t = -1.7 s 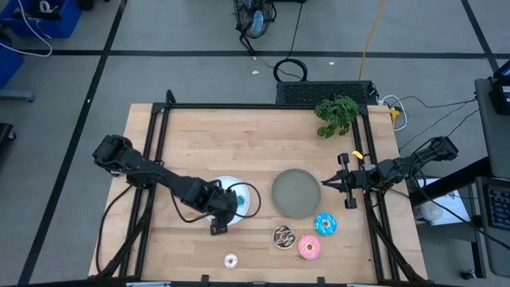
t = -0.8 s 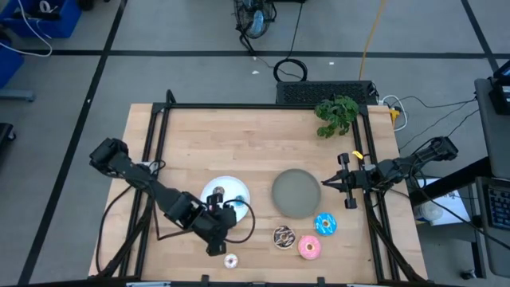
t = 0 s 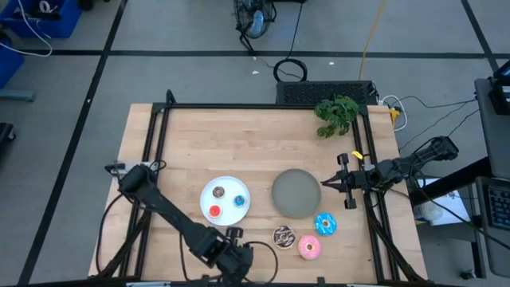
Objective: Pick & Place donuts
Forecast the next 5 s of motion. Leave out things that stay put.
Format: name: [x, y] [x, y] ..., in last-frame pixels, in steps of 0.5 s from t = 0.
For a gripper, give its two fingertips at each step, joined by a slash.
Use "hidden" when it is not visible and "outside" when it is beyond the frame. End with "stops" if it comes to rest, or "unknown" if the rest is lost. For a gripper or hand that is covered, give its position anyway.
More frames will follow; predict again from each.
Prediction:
robot's left gripper: [242, 263]/[242, 263] [238, 253]/[238, 258] [235, 252]/[235, 263] [233, 252]/[232, 263] [234, 255]/[234, 265] [230, 262]/[230, 263] [239, 246]/[239, 247] [235, 225]/[234, 226] [244, 210]/[243, 210] [232, 210]/[232, 210] [230, 209]/[230, 211]

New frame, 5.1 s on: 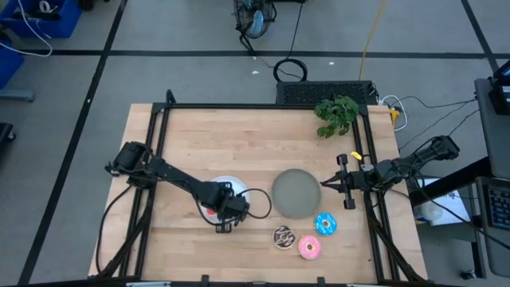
robot's left gripper: [230, 209]/[230, 211] [229, 201]/[228, 213] [240, 194]/[239, 200] [219, 157]/[219, 157] [206, 166]/[206, 166] [204, 171]/[204, 171] stops

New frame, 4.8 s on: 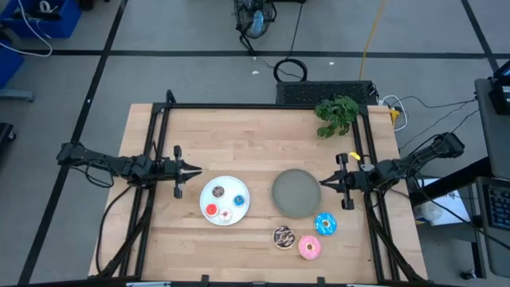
large blue donut: [325, 224] [325, 224] [325, 224] [325, 224] [325, 224] [325, 224] [325, 224] [325, 224] [320, 217] [303, 189] hidden
robot's right gripper: [321, 182]/[321, 182] [317, 175]/[317, 175] [299, 194]/[299, 194] [315, 222]/[315, 222] [328, 230]/[328, 225] [327, 238]/[325, 225] [328, 236]/[327, 224] [327, 231]/[326, 224] [326, 224]/[325, 223] [305, 193]/[305, 193] [290, 177]/[290, 177]

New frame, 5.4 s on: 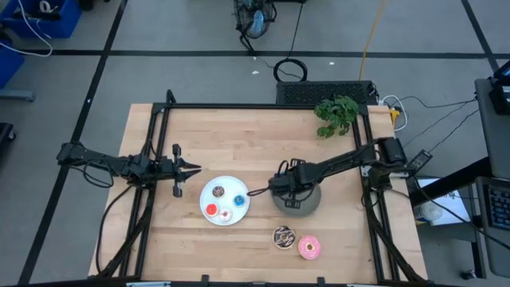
robot's right gripper: [292, 182]/[292, 182] [291, 186]/[292, 182] [290, 188]/[293, 176] [299, 196]/[301, 184] [310, 229]/[310, 225] [306, 241]/[306, 241] [304, 247]/[304, 242] [307, 249]/[307, 238] [309, 248]/[308, 236] [310, 247]/[309, 235] [310, 240]/[310, 239]

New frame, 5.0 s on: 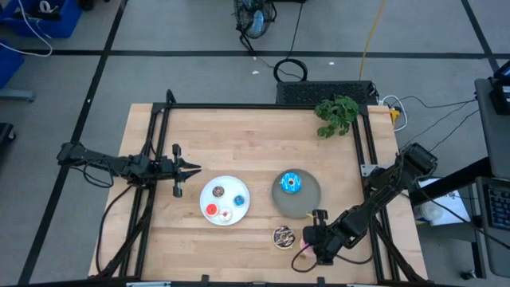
large pink donut: [311, 245] [312, 218] [312, 201] stops
robot's right gripper: [310, 241]/[310, 240] [313, 218]/[313, 218] [315, 192]/[315, 192] [311, 192]/[311, 192] [309, 192]/[309, 192] [309, 196]/[310, 190] [310, 197]/[313, 187] [297, 207]/[299, 197] [290, 231]/[290, 229] [282, 243]/[282, 241] [285, 248]/[282, 237]

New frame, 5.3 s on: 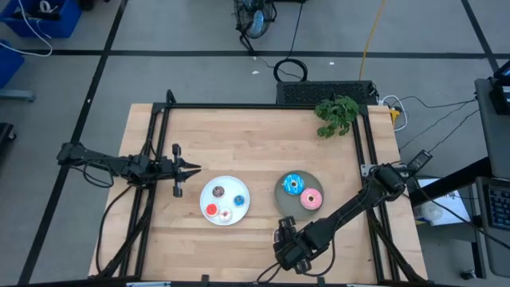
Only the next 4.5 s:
large chocolate striped donut: [284, 237] [284, 237] [286, 226] hidden hidden hidden hidden hidden [289, 206] [289, 206]
robot's right gripper: [289, 252]/[285, 241] [290, 247]/[287, 237] [288, 236]/[288, 235] [292, 211]/[291, 211] [289, 212]/[289, 211] [290, 211]/[290, 210] [289, 214]/[289, 206] [288, 214]/[289, 204] [294, 215]/[293, 206] [304, 214]/[304, 213]

